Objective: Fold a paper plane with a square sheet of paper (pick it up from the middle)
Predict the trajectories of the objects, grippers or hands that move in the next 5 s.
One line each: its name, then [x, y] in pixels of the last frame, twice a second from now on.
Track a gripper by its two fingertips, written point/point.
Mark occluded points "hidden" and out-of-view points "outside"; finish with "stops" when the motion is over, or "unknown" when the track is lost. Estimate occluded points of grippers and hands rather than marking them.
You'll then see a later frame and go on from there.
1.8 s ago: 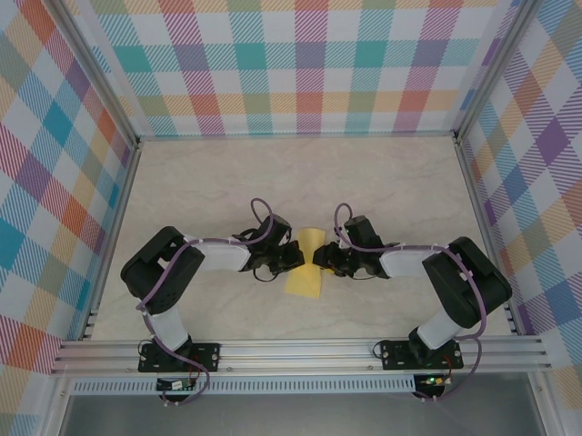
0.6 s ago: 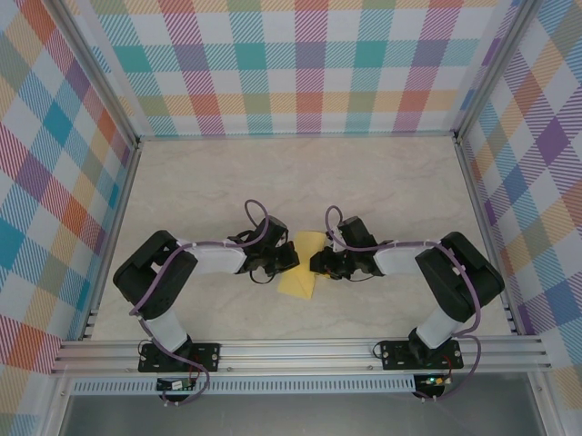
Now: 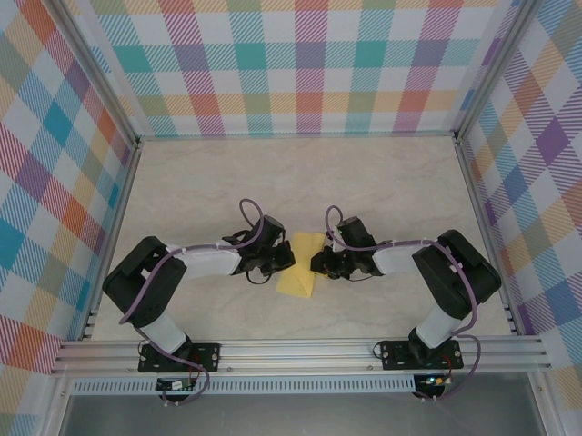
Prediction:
yellow sheet of paper: [301, 264] [311, 246] [357, 238] [325, 258] [310, 261] [312, 260] [315, 263] [315, 266] [316, 265] [313, 263] [312, 262]
robot's left gripper: [292, 262]/[292, 262] [269, 249]/[270, 249] [237, 249]/[239, 248] [223, 254]/[226, 252] [267, 246]/[269, 244] [299, 251]/[300, 251] [305, 257]/[306, 256] [304, 257]/[306, 256] [302, 255]/[303, 255] [298, 248]/[301, 247] [297, 238]/[301, 236]
robot's right gripper: [309, 269]/[312, 271] [315, 250]/[318, 250] [349, 235]/[354, 234] [295, 268]/[309, 261] [309, 265]/[316, 266] [316, 261]/[323, 262] [304, 267]/[308, 268] [303, 284]/[306, 286] [306, 291]/[309, 292] [302, 287]/[305, 288] [299, 284]/[303, 285]

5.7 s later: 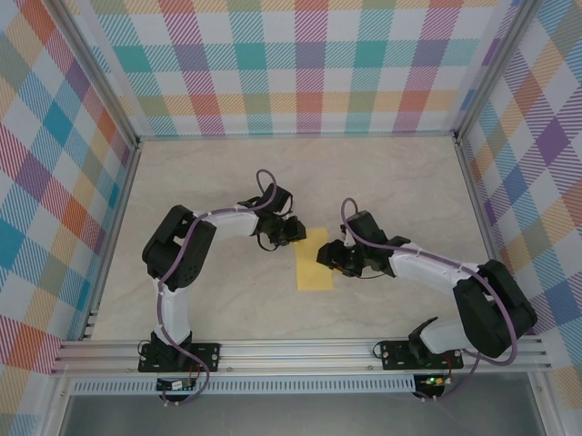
robot's left gripper: [298, 239]/[303, 237] [298, 239]/[303, 237] [297, 241]/[303, 239] [297, 241]/[303, 239] [292, 239]/[302, 236] [308, 273]/[325, 285] [313, 274]/[328, 288] [323, 277]/[323, 277] [311, 266]/[311, 266] [307, 265]/[312, 268] [313, 279]/[325, 292]
robot's right gripper: [317, 261]/[329, 266] [323, 263]/[335, 270] [322, 266]/[330, 270] [317, 262]/[325, 267] [319, 254]/[322, 256] [317, 250]/[320, 252] [319, 252]/[322, 255] [319, 252]/[323, 255] [319, 249]/[324, 253] stops

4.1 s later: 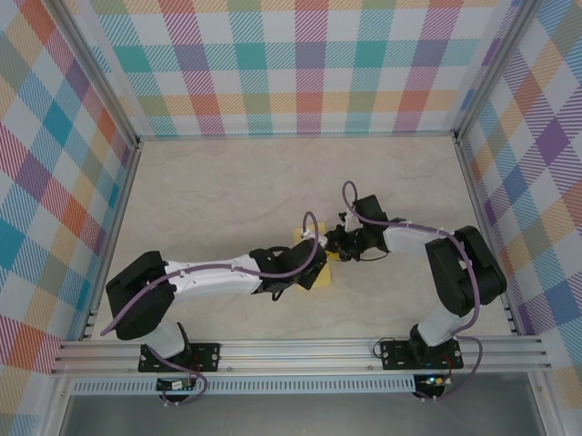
robot's left gripper: [309, 263]/[309, 263] [305, 266]/[314, 272] [313, 276]/[325, 290] [319, 279]/[319, 279] [307, 271]/[307, 271] [308, 272]/[308, 272] [306, 271]/[306, 271] [301, 265]/[301, 265] stops

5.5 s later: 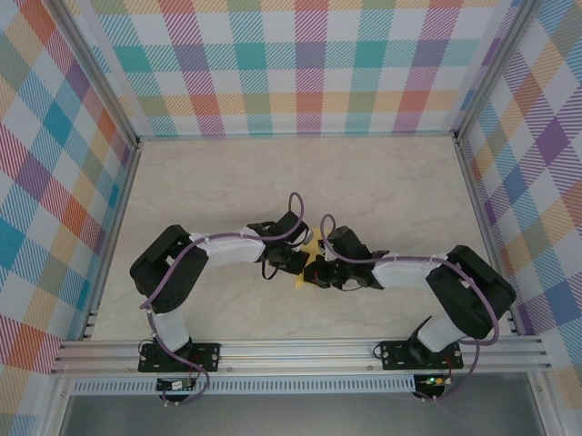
robot's right gripper: [303, 278]/[303, 278] [299, 281]/[299, 281] [295, 284]/[295, 284] [297, 286]/[297, 286] [303, 275]/[303, 275] [305, 275]/[305, 275] [304, 273]/[304, 273] [306, 275]/[306, 275] [309, 266]/[309, 266] [314, 265]/[314, 265] [318, 263]/[318, 263]

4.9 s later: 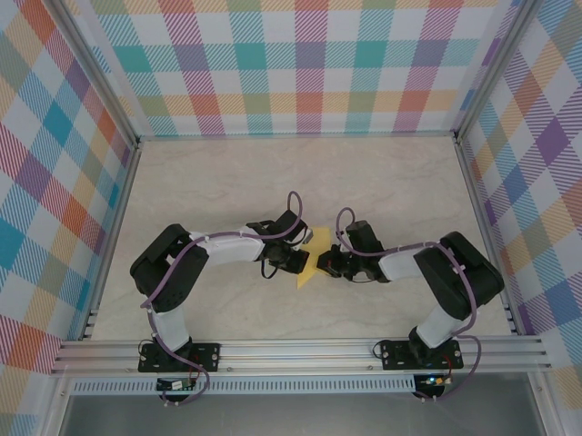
robot's left gripper: [301, 267]/[301, 267] [301, 267]/[301, 267] [301, 267]/[301, 267] [301, 267]/[301, 267] [301, 267]/[301, 267] [301, 267]/[301, 267] [301, 267]/[301, 267] [301, 267]/[301, 267] [289, 262]/[300, 266] [302, 259]/[307, 258] [313, 270]/[317, 269]
robot's right gripper: [315, 266]/[315, 266] [319, 255]/[319, 255] [321, 259]/[321, 259] [322, 253]/[322, 254] [323, 249]/[323, 249] [325, 253]/[325, 253] [323, 251]/[323, 251] [316, 259]/[317, 260] stops

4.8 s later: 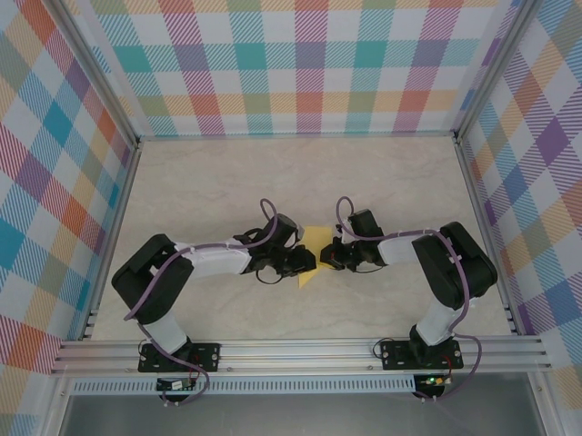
robot's left gripper: [311, 268]/[315, 266] [309, 278]/[313, 276] [293, 291]/[298, 290] [309, 272]/[314, 270] [304, 282]/[308, 281] [301, 284]/[305, 283] [298, 285]/[302, 284] [292, 287]/[297, 285] [297, 264]/[303, 263] [291, 269]/[296, 268] [290, 269]/[294, 269]
robot's right gripper: [319, 261]/[320, 261] [319, 261]/[320, 261] [320, 261]/[320, 261] [320, 261]/[320, 261] [322, 262]/[323, 263] [314, 265]/[314, 265] [322, 260]/[323, 260] [329, 246]/[334, 249] [328, 253]/[336, 259] [323, 258]/[332, 265] [320, 258]/[328, 265]

